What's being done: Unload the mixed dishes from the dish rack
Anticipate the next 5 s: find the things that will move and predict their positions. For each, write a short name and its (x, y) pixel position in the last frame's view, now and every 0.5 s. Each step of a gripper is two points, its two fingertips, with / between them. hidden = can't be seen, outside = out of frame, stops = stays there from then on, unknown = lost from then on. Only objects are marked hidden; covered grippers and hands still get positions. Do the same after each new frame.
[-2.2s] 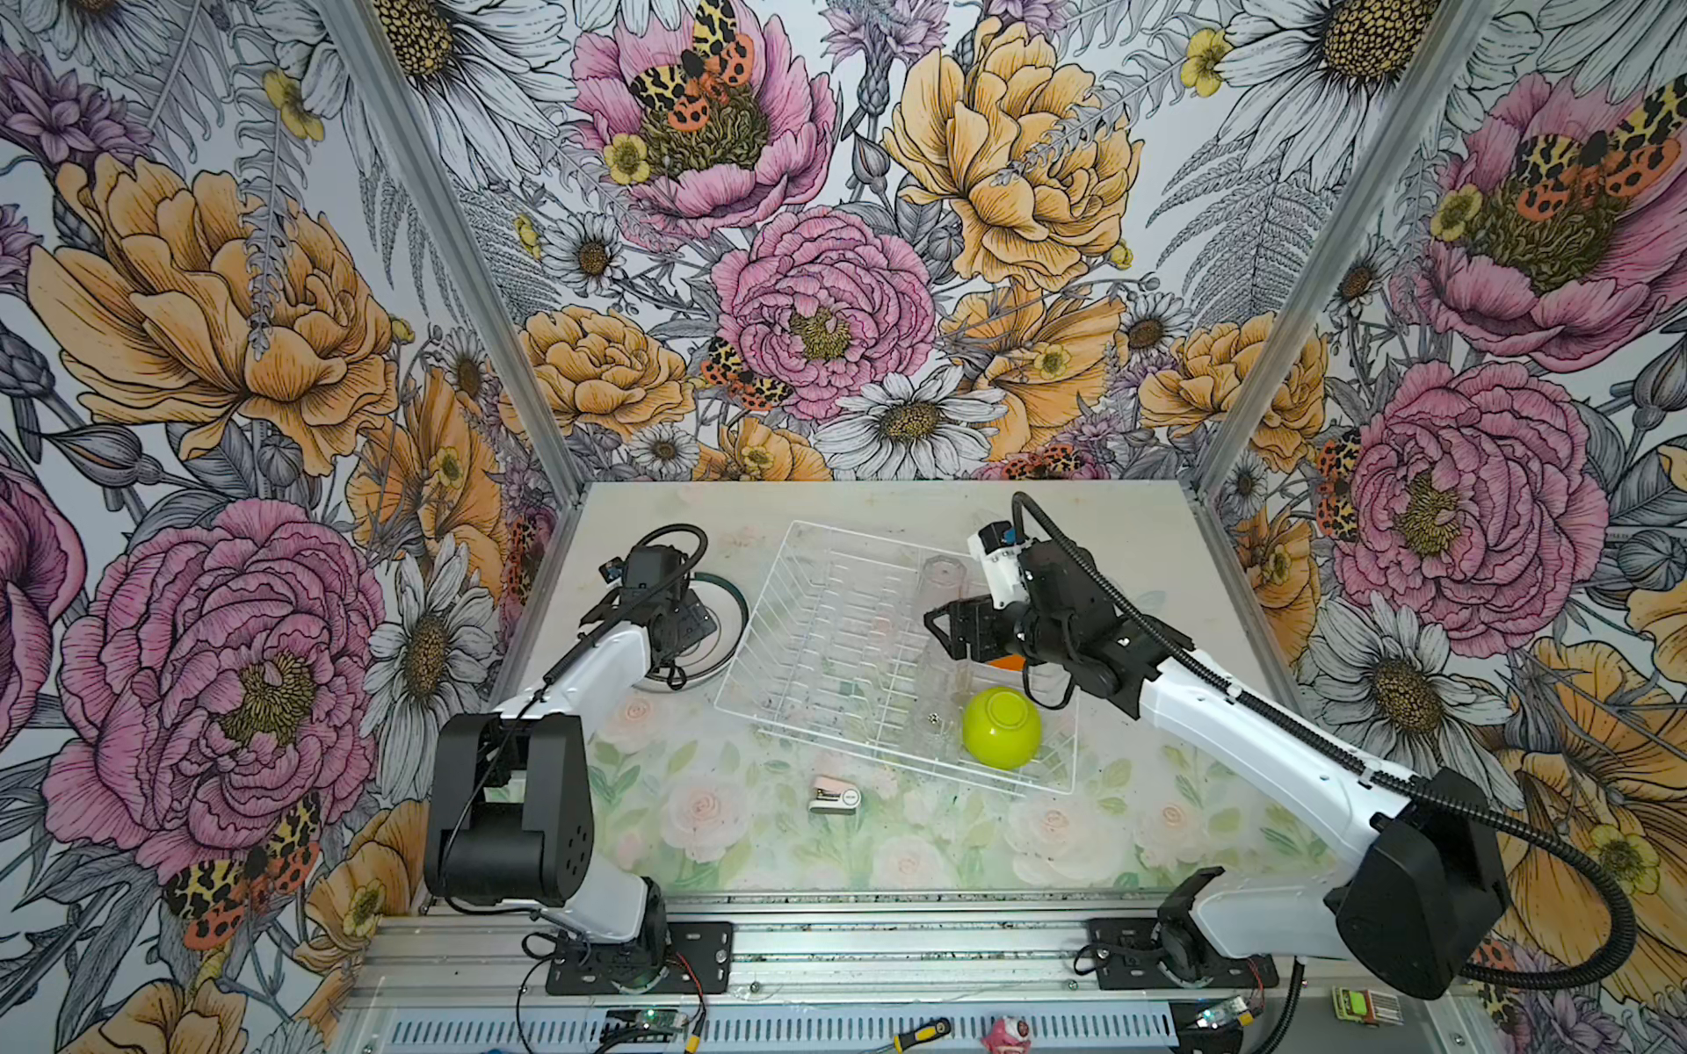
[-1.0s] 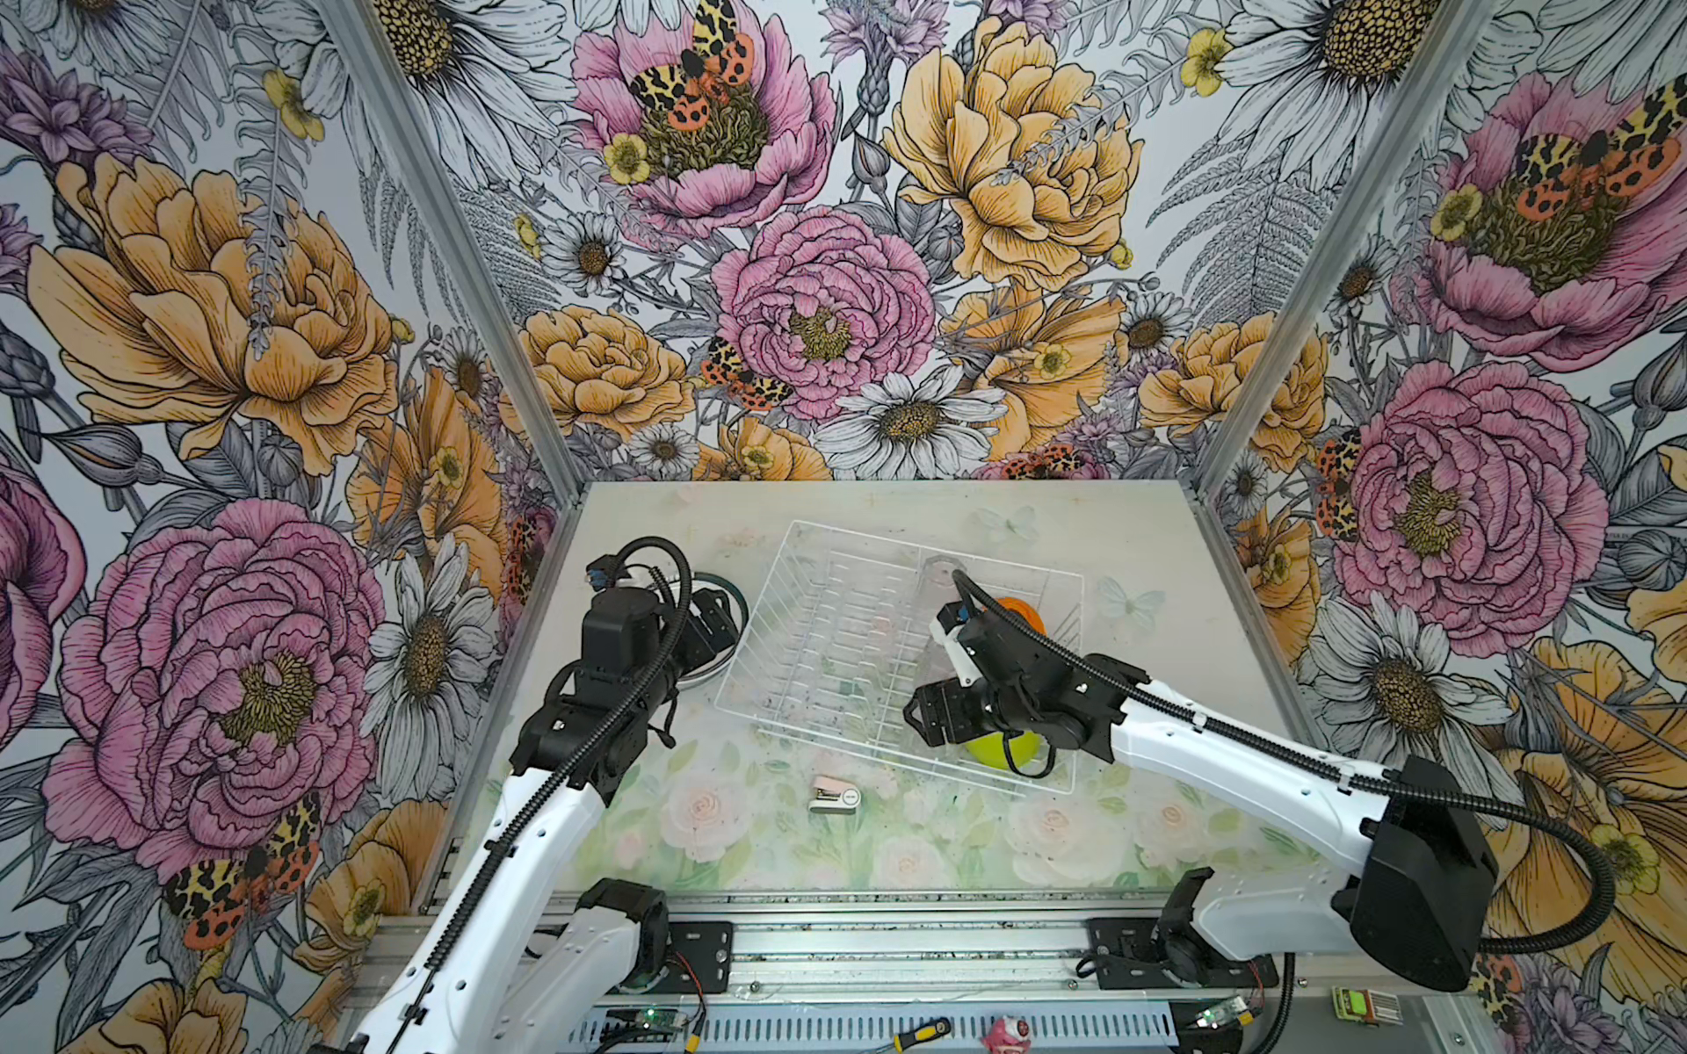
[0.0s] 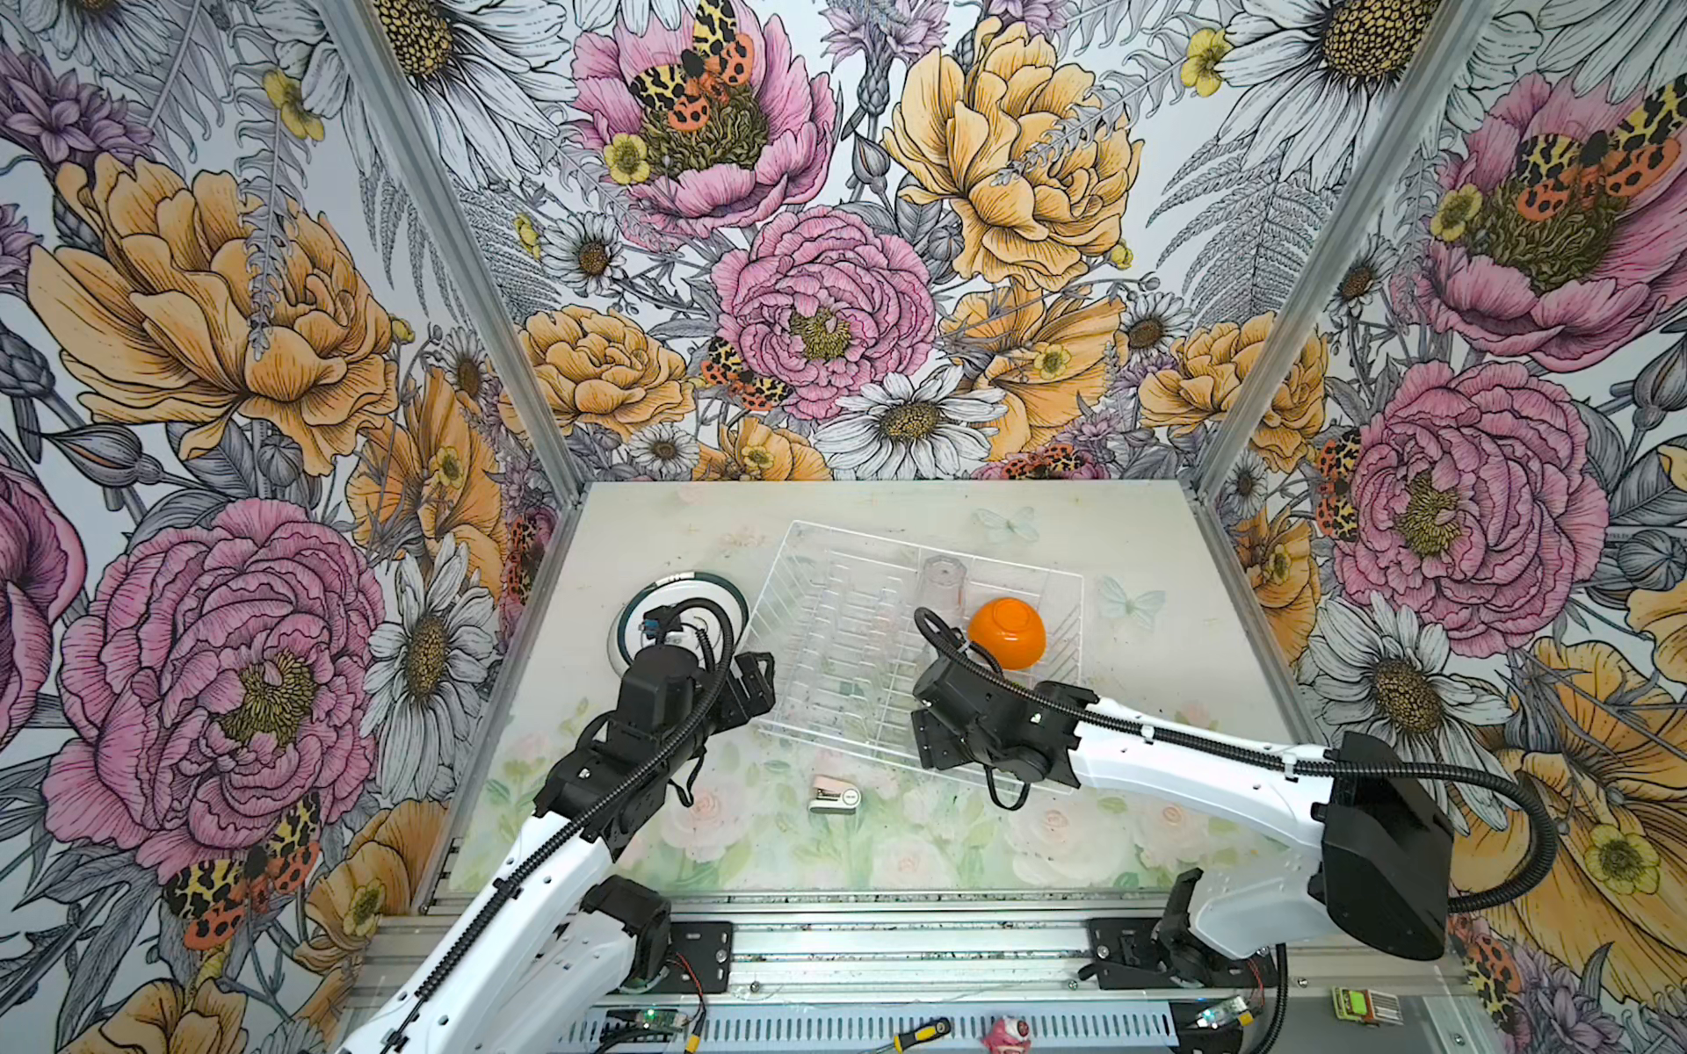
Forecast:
clear drinking glass: (931, 696) (931, 696) (931, 696) (931, 696) (931, 696) (933, 632) (922, 563) (907, 520) (900, 507) stops
left gripper: (770, 706)/(772, 656) (809, 733)/(814, 677) (822, 733)/(828, 675) (828, 727)/(833, 667) (817, 727)/(822, 664) (825, 681)/(830, 621) (838, 611)/(849, 556) (862, 578)/(888, 523) (871, 561)/(905, 504) (873, 561)/(907, 503) (865, 569)/(899, 516)
right gripper: (912, 717)/(925, 764) (959, 725)/(970, 772) (952, 730)/(962, 777) (912, 714)/(925, 762) (917, 706)/(931, 756) (932, 648)/(956, 692) (927, 563)/(959, 601) (910, 502)/(953, 537) (905, 482)/(949, 518) stops

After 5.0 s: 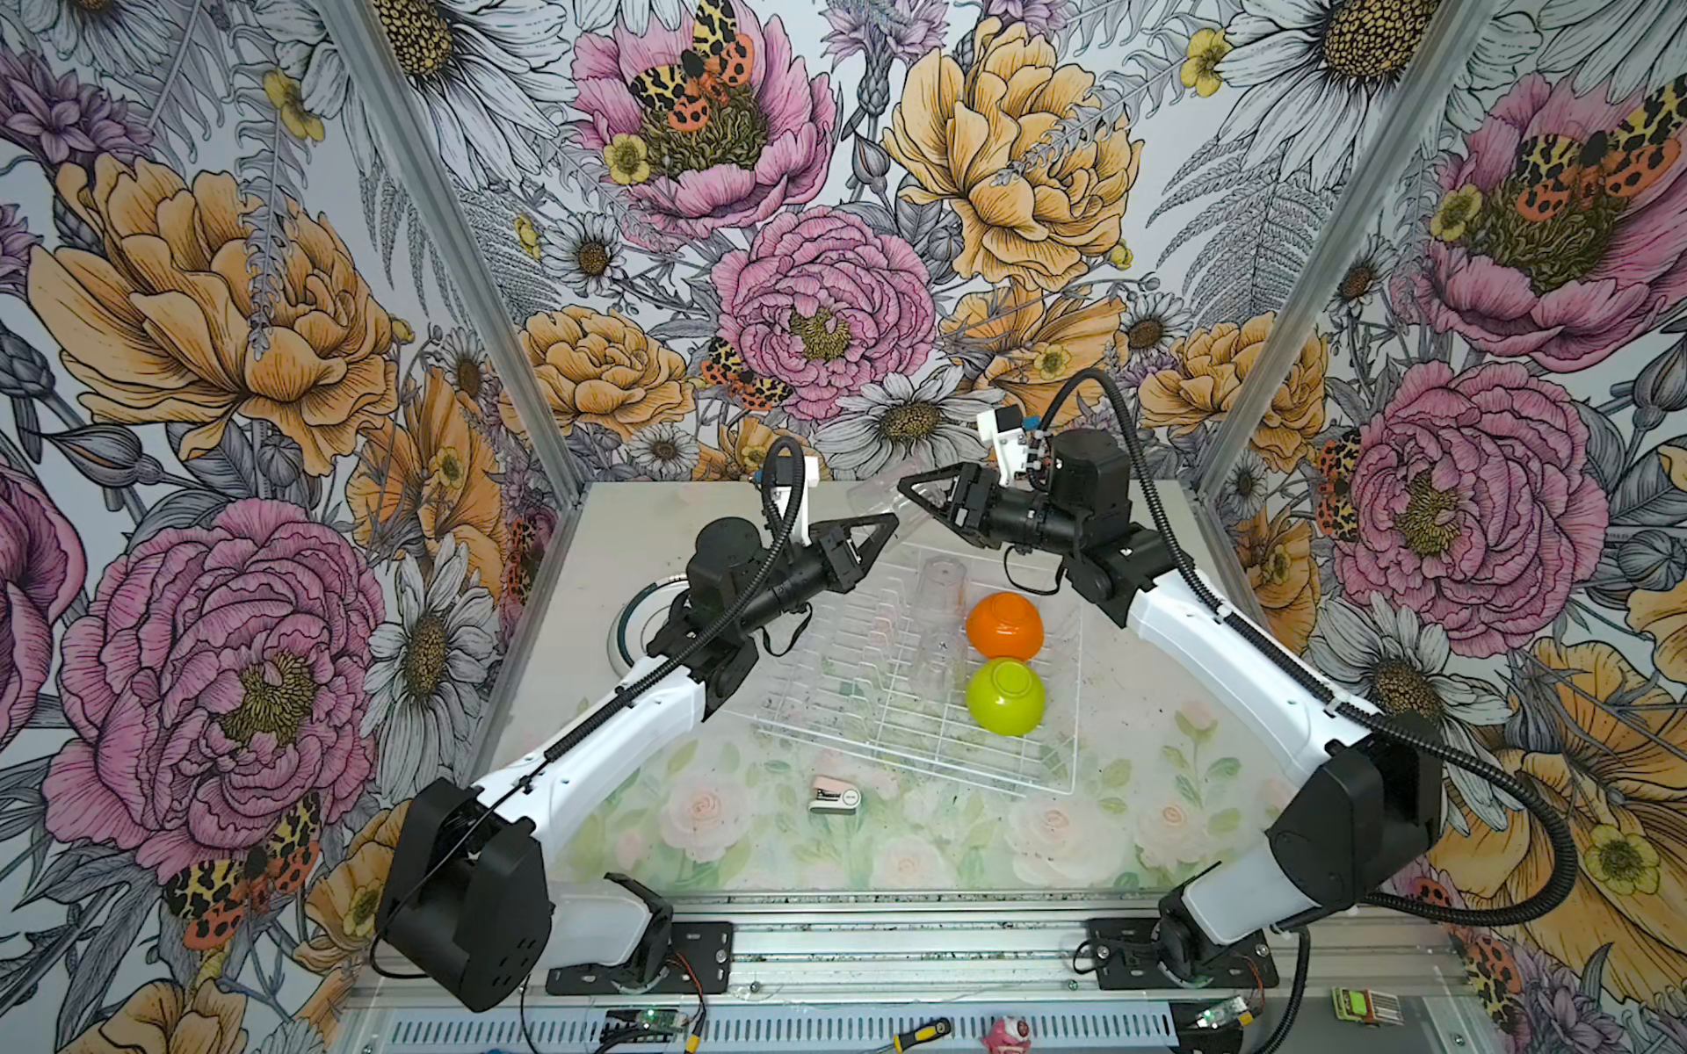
clear drinking glass: (888, 503) (878, 503) (870, 506) (842, 509) (793, 499) (696, 485) (641, 503) (627, 538) (625, 545) (622, 553) (619, 559)
left gripper: (865, 569)/(899, 516) (862, 582)/(896, 530) (862, 585)/(899, 532) (842, 578)/(865, 524) (793, 553)/(811, 510) (699, 514)/(728, 490) (648, 511)/(680, 485) (635, 538)/(675, 511) stops
right gripper: (899, 482)/(944, 522) (891, 487)/(936, 530) (886, 495)/(931, 538) (886, 517)/(932, 558) (919, 537)/(959, 576) (954, 574)/(991, 614) (967, 603)/(1004, 643) (975, 617)/(1010, 656) (975, 620)/(1010, 659) stops

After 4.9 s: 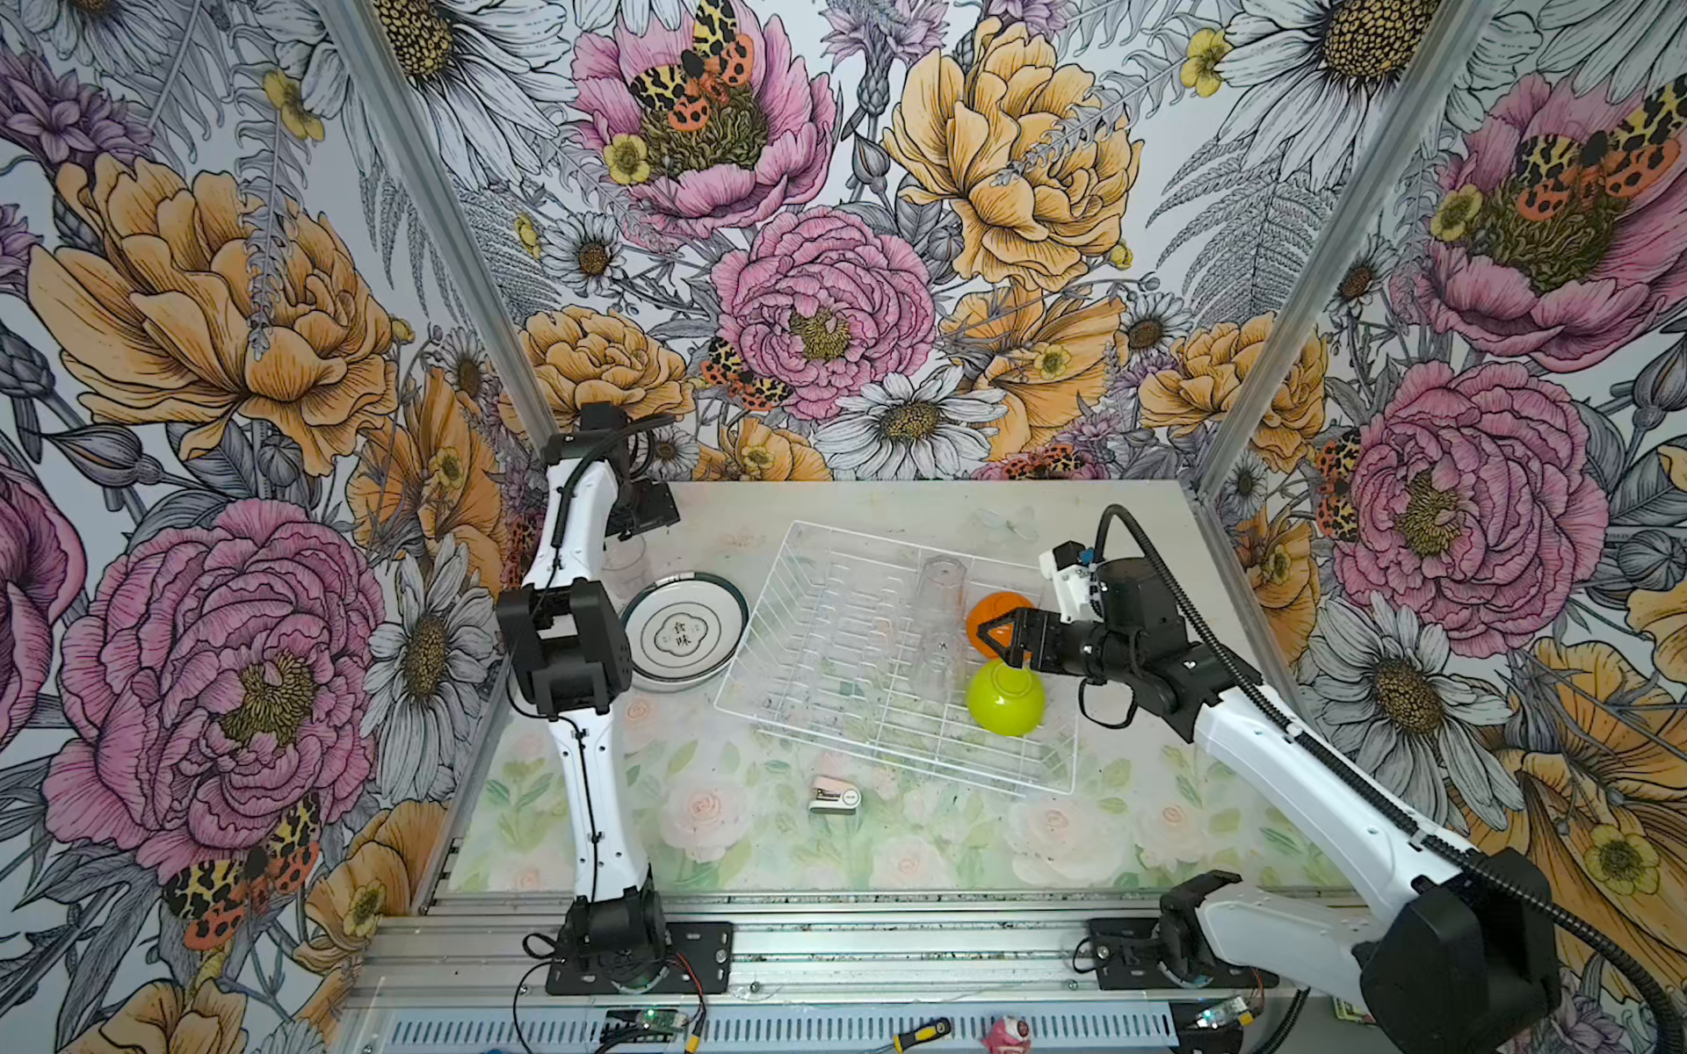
left gripper: (627, 538)/(677, 514) (670, 532)/(717, 519) (809, 614)/(812, 561) (825, 617)/(820, 567) (832, 617)/(827, 567) (844, 623)/(839, 571) (852, 628)/(847, 575) (854, 630)/(849, 577) stops
right gripper: (975, 627)/(1010, 664) (959, 643)/(988, 675) (931, 643)/(949, 675) (915, 640)/(925, 677) (912, 636)/(918, 677) (917, 633)/(920, 676) (920, 632)/(923, 674) (920, 630)/(923, 672) (912, 622)/(914, 664) (905, 614)/(905, 657) (903, 605)/(903, 648)

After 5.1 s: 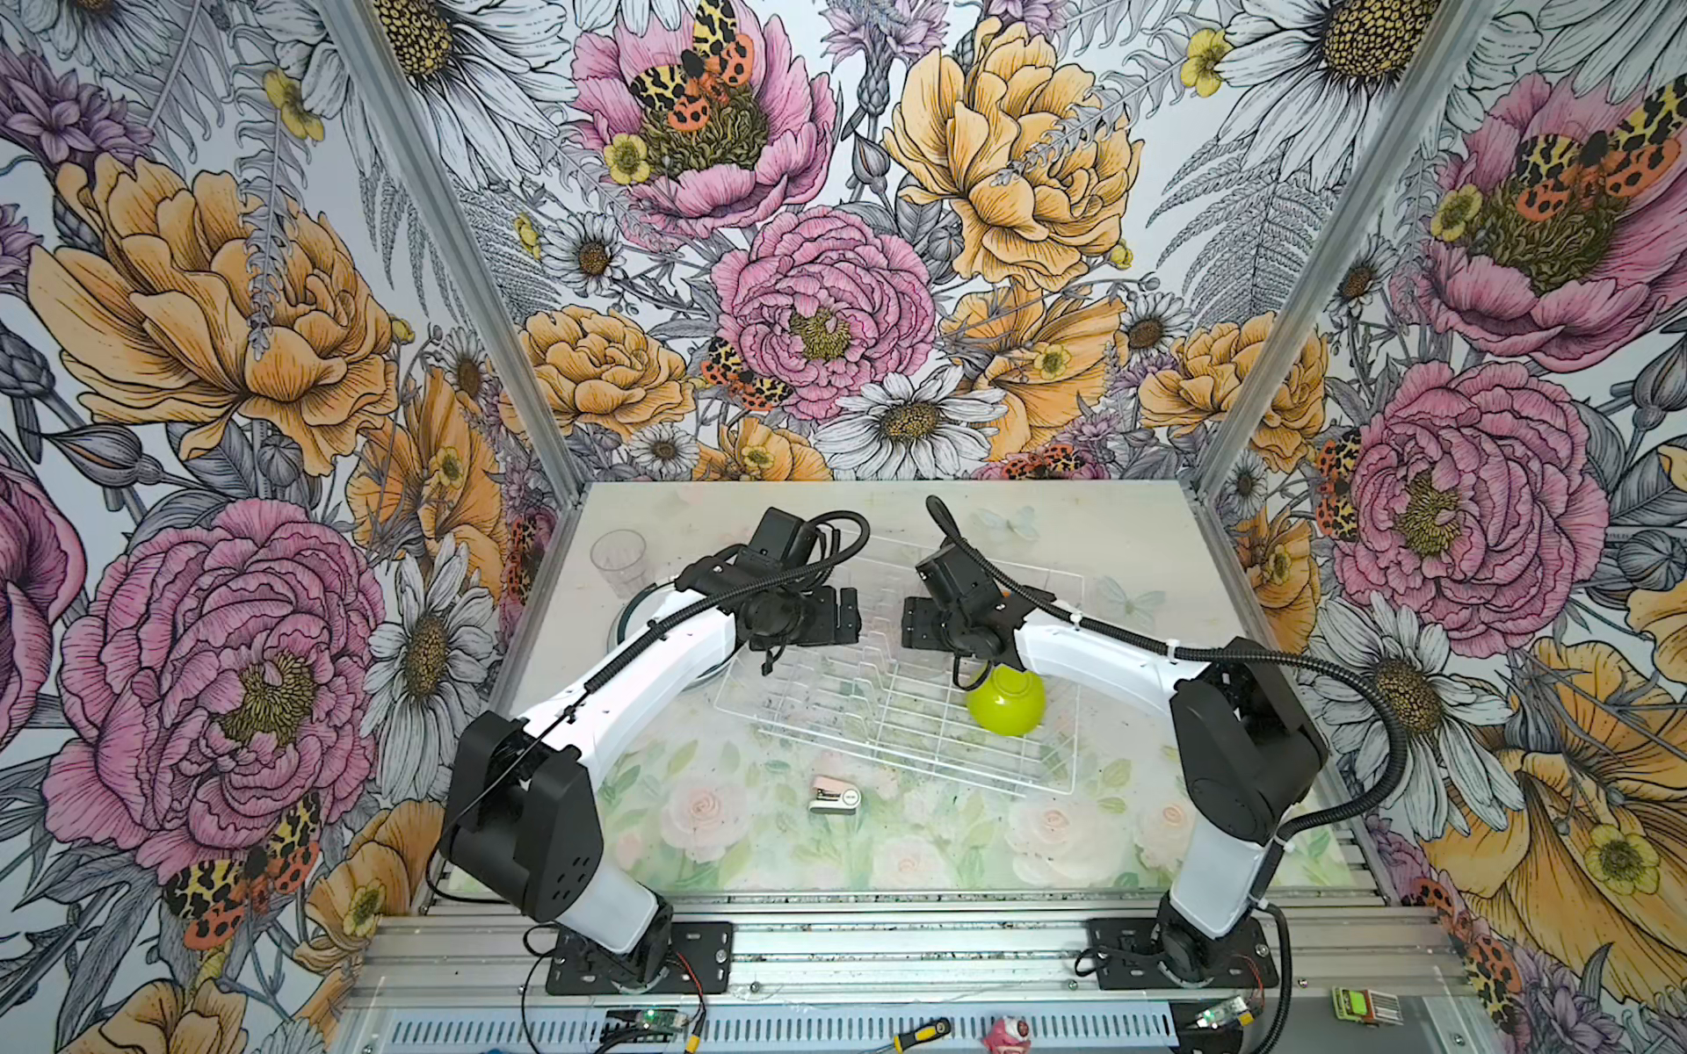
clear drinking glass: (923, 622) (928, 619) (931, 603) (928, 585) (922, 572) (922, 564) (925, 561) (931, 553) (936, 545) (931, 542) (901, 528)
left gripper: (859, 640)/(854, 588) (862, 643)/(859, 590) (859, 630)/(854, 577) (868, 626)/(874, 576) (875, 623)/(897, 573) (882, 622)/(913, 572) (896, 619)/(931, 569) (899, 606)/(936, 556) (909, 596)/(946, 548) (910, 600)/(949, 553) (886, 594)/(914, 544)
right gripper: (904, 603)/(904, 646) (915, 606)/(917, 646) (923, 596)/(936, 627) (923, 570)/(949, 603) (917, 545)/(955, 583) (919, 533)/(959, 574) (920, 530)/(962, 572) (928, 519)/(967, 564) (933, 506)/(973, 553) (931, 507)/(973, 557) (937, 527)/(976, 572)

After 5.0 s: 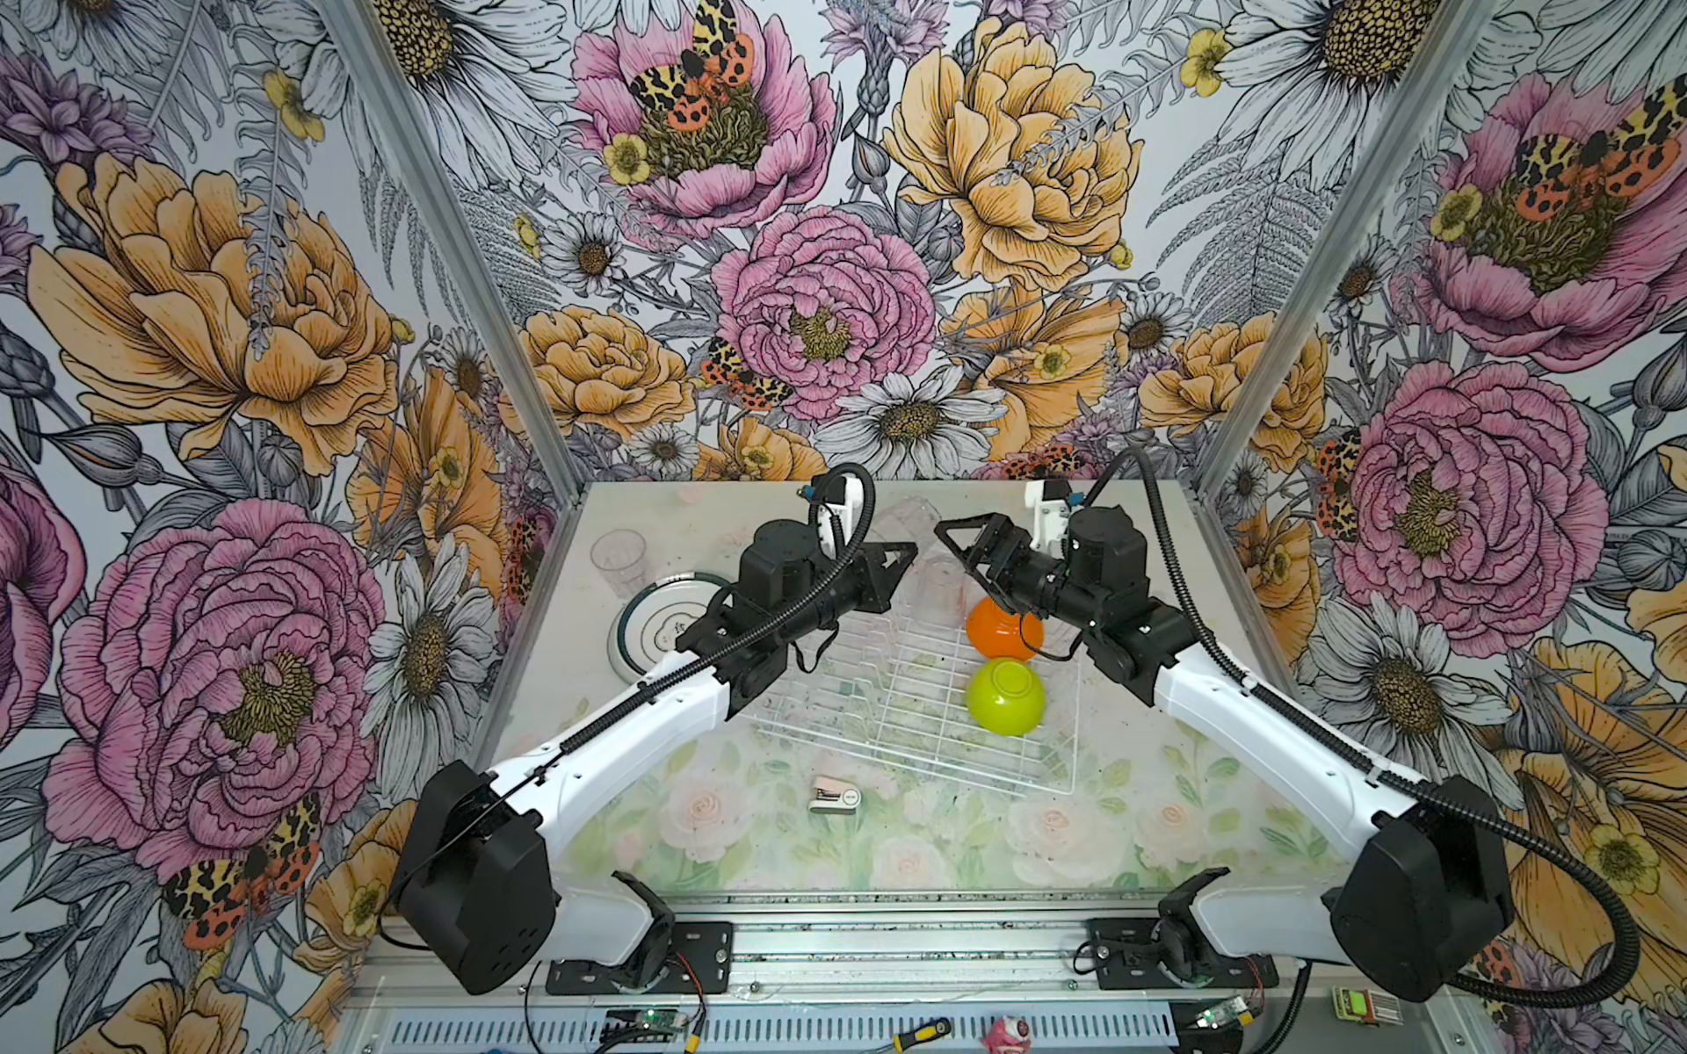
clear drinking glass: (904, 530) (851, 511) (748, 484) (718, 499) (704, 517) (696, 531) (693, 538) (693, 538) hidden (693, 538) (693, 538)
left gripper: (888, 596)/(917, 545) (849, 574)/(865, 527) (745, 525)/(771, 505) (720, 528)/(754, 511) (709, 532)/(745, 516) (702, 539)/(742, 523) (696, 543)/(743, 527) (706, 530)/(753, 520) (783, 574)/(786, 526) (811, 588)/(809, 536) (826, 593)/(824, 542)
right gripper: (936, 527)/(975, 572) (957, 527)/(988, 572) (957, 547)/(986, 589) (953, 554)/(982, 594) (953, 570)/(981, 607) (954, 584)/(981, 621) (952, 593)/(981, 629) (952, 595)/(978, 632) (947, 603)/(966, 635) (930, 591)/(938, 626) (919, 581)/(921, 618)

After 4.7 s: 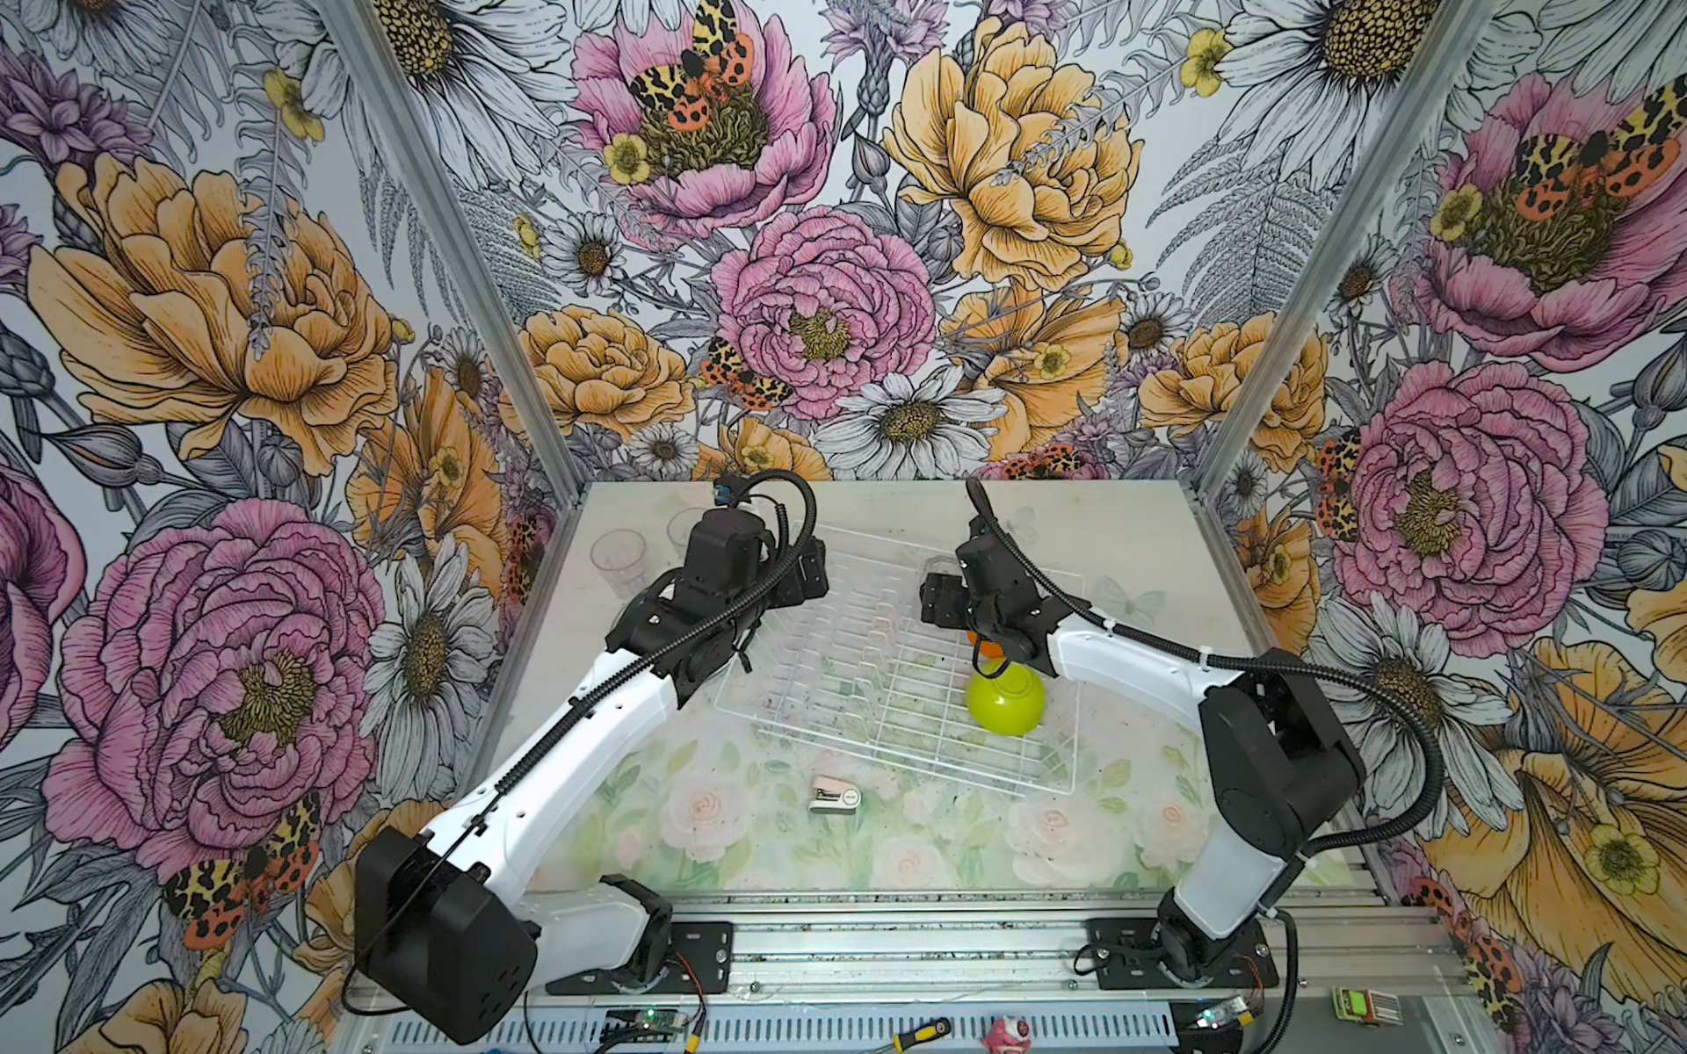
clear drinking glass: (941, 585) (941, 585) (941, 585) (941, 585) (941, 585) (941, 580) (938, 562) (932, 554) (928, 548) stops
left gripper: (822, 593)/(820, 540) (828, 593)/(825, 543) (828, 593)/(825, 543) (833, 593)/(830, 543) (838, 596)/(838, 545) (846, 597)/(848, 547) (840, 604)/(844, 549) (850, 610)/(858, 550) (882, 617)/(895, 557) (903, 614)/(922, 557) (907, 606)/(931, 548)
right gripper: (923, 585)/(925, 622) (915, 577)/(918, 614) (910, 567)/(912, 604) (912, 572)/(912, 609) (920, 574)/(920, 611) (923, 574)/(933, 611) (924, 549)/(942, 588) (925, 532)/(948, 577) (925, 521)/(949, 569) stops

